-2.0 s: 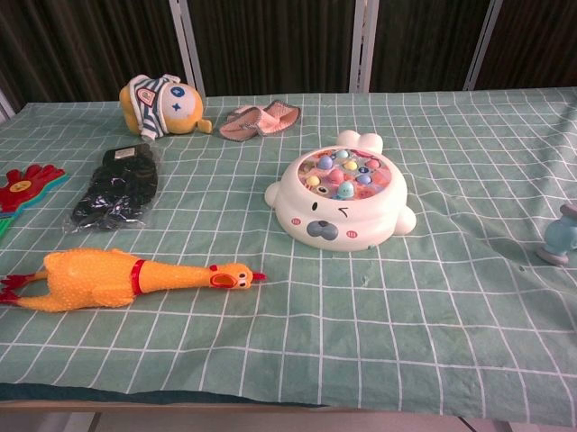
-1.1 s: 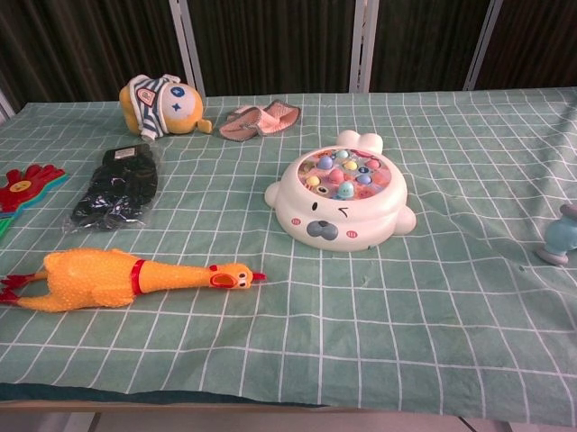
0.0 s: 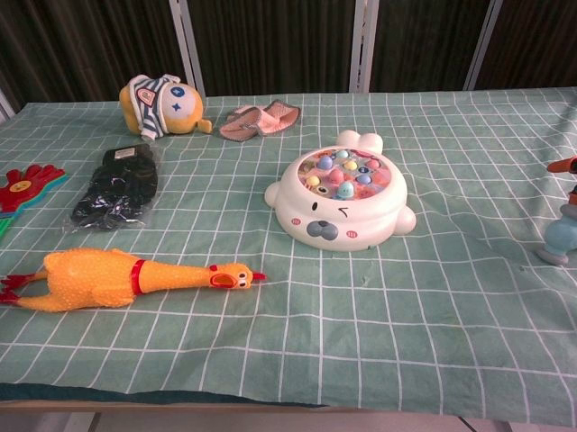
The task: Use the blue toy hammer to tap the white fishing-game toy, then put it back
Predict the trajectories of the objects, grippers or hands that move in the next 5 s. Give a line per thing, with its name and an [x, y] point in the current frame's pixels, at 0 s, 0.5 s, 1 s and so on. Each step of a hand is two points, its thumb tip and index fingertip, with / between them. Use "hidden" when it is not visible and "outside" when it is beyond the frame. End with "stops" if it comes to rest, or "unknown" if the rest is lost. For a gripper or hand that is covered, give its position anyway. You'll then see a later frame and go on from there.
blue toy hammer: [572, 237] [572, 237] [572, 237] [572, 237] [572, 237] [572, 237] [572, 237] [572, 237] [571, 238] [569, 234] [567, 215]
five-fingered robot hand: [571, 199]/[548, 168] [565, 201]/[542, 173] [563, 203]/[540, 175] [563, 205]/[540, 178] [565, 211]/[544, 188] [575, 234]/[560, 218] [575, 245]/[563, 222] [575, 246]/[563, 223] [574, 246]/[562, 223] [573, 243]/[561, 220] [573, 224]/[562, 200]

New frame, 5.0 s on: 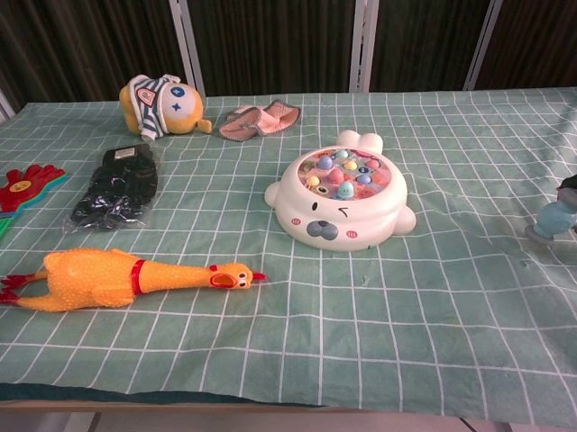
blue toy hammer: [568, 220] [553, 159] [489, 119] [408, 138] [381, 155] [376, 160] [369, 152] [368, 149] [361, 130] [354, 136] [362, 126]
five-fingered robot hand: [573, 228]/[563, 204] [555, 169]/[544, 146] [480, 128]/[484, 111] [396, 147]/[403, 130] [371, 163]/[378, 145] [365, 167]/[372, 150] [358, 159]/[364, 145] [358, 156]/[362, 142] [351, 138]/[356, 124] [344, 144]/[345, 130] [351, 133]/[353, 119]

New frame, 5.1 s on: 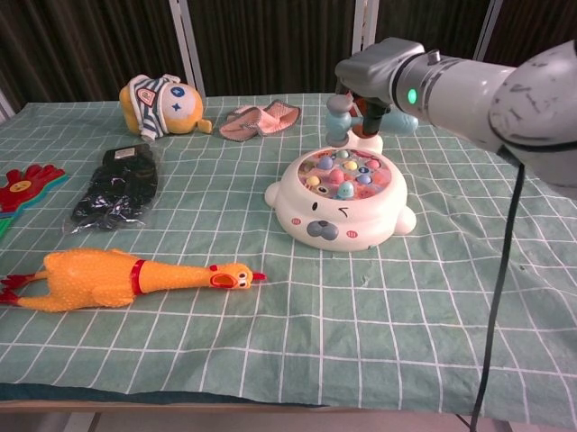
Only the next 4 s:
blue toy hammer: [364, 122] [469, 143] [521, 167] [533, 193] stops
five-fingered robot hand: [353, 130]/[355, 115] [462, 149]/[469, 132] [513, 174]/[521, 158] [523, 199]/[530, 185] [526, 199]/[526, 181] [530, 198]/[519, 175] [533, 199]/[515, 169] [539, 201]/[521, 165] [548, 196]/[526, 162]

